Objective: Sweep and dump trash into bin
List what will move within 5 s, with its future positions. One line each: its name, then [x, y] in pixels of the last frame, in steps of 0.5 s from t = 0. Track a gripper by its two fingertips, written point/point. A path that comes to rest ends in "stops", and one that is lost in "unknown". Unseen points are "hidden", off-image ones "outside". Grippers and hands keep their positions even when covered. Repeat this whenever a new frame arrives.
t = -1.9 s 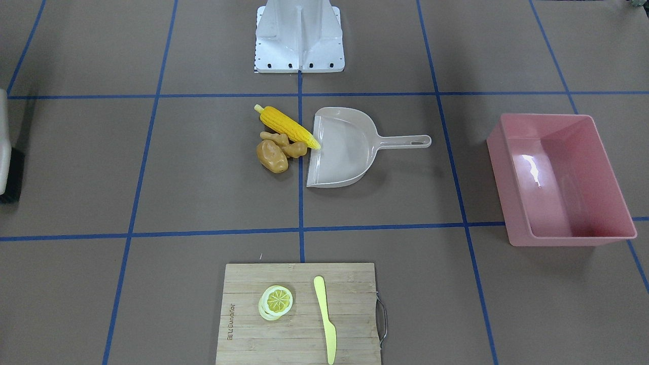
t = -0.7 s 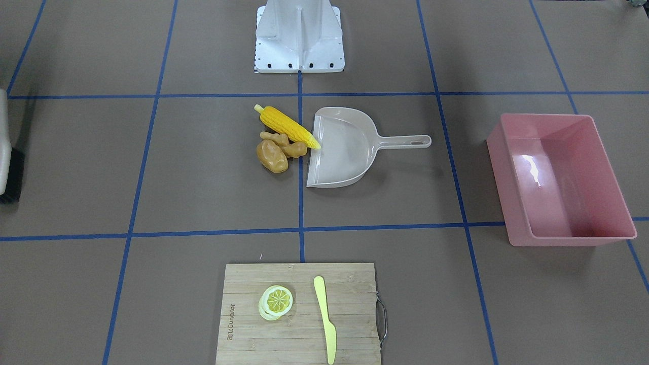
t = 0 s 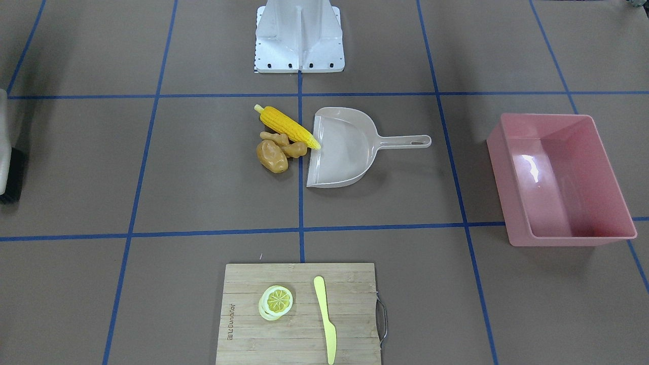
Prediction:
white hand brush with black bristles: [6, 154] [6, 154] [7, 154] [7, 154] [14, 153] [71, 150] [128, 148] [181, 145] [209, 137] [234, 130] [251, 129]
robot's left gripper: outside outside outside/[624, 97] [567, 143]/[532, 120] [506, 155]/[477, 124] [466, 147]/[443, 113] [418, 124]/[408, 89] [408, 138]/[407, 107] [404, 153]/[400, 122] [398, 161]/[394, 131] [385, 163]/[381, 134]
robot's right gripper: outside [5, 112]/outside [16, 108]/outside [18, 109]/outside [17, 107]/[7, 108] [58, 102]/[47, 104] [138, 104]/[128, 105] [186, 97]/[175, 99] [213, 87]/[203, 88] [238, 82]/[229, 83] [254, 82]/[244, 83]

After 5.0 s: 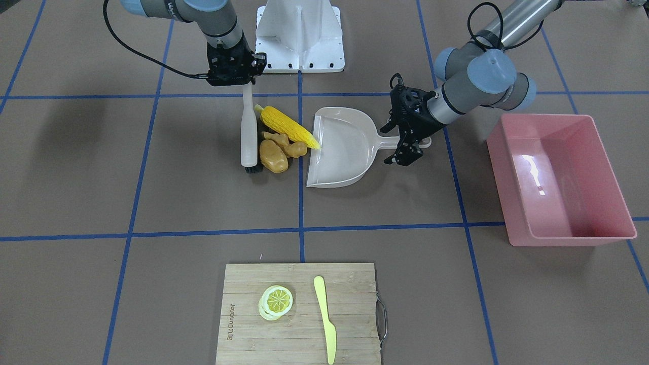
white hand brush with black bristles: [249, 129] [272, 128] [295, 128] [307, 124] [283, 109] [260, 93] [243, 79] [251, 72] [260, 78] [269, 84] [284, 94]
yellow corn cob: [287, 126] [291, 120] [295, 114] [298, 109] [298, 109] [298, 109] [298, 109] [298, 110] [300, 110] [301, 110] [314, 115]
tan ginger root: [286, 145] [307, 142] [329, 139] [345, 137] stops
brown potato: [273, 156] [297, 157] [321, 157] [339, 158] [338, 159] stops
robot's right gripper: [253, 82]/[243, 82] [276, 85]/[267, 86] [300, 83]/[291, 84] [315, 81]/[305, 81] [294, 64]/[284, 64] [256, 38]/[245, 37] [247, 29]/[238, 28] [252, 22]/[242, 22] [252, 24]/[242, 25] [256, 29]/[246, 31] [275, 42]/[265, 44]

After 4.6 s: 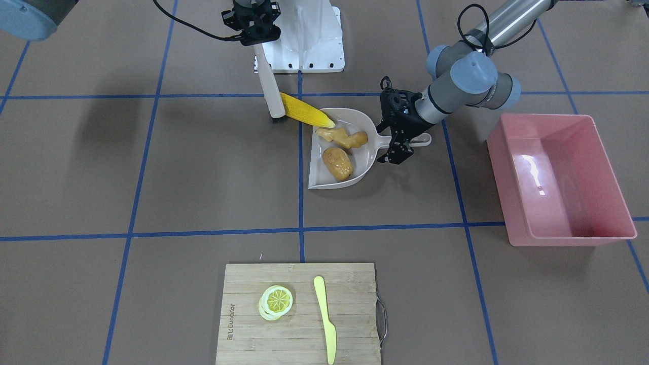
white hand brush with black bristles: [270, 85] [285, 95] [301, 105] [314, 114] [324, 122] [285, 133] [214, 144] [123, 149] [32, 154] [4, 158] [3, 161]
yellow corn cob: [301, 111] [315, 116] [330, 121] [337, 125] stops
tan ginger root: [343, 137] [346, 141] [348, 146] [350, 150] stops
robot's right gripper: [257, 30]/[248, 32] [276, 43]/[266, 45] [292, 51]/[283, 53] [304, 55]/[294, 57] [319, 61]/[309, 62] [295, 73]/[284, 74] [192, 85]/[180, 86] [87, 98]/[75, 100] [25, 101]/[13, 102] [7, 94]/outside [3, 99]/outside

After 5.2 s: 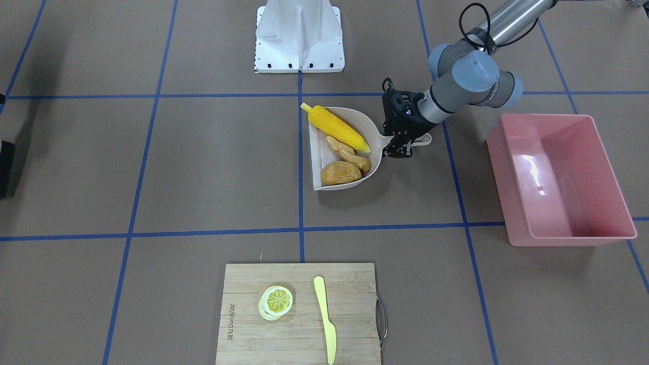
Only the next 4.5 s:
white dustpan: [349, 147] [353, 140] [397, 139] [464, 141] [527, 145] [561, 149] [595, 153] [617, 164] [620, 180] [623, 186]
yellow corn cob: [336, 128] [338, 120] [378, 118] [441, 119] [500, 121] [538, 127] [575, 132] [600, 142] [597, 155] [582, 154]
tan ginger root: [349, 154] [353, 147] [396, 145] [463, 146] [525, 146] [558, 149] [592, 151] [620, 161] [628, 174] [608, 165]
brown potato: [341, 173] [346, 165] [397, 164] [476, 168] [548, 171] [579, 171] [610, 170] [623, 173] [588, 176] [519, 164]
robot's left gripper: [378, 156]/[377, 146] [377, 152]/[375, 142] [420, 152]/[416, 141] [487, 149]/[479, 138] [564, 138]/[553, 127] [627, 133]/[615, 124] outside outside outside outside
robot's right gripper: [3, 99]/outside [3, 100]/outside [8, 100]/outside [7, 101]/outside outside outside outside outside outside outside

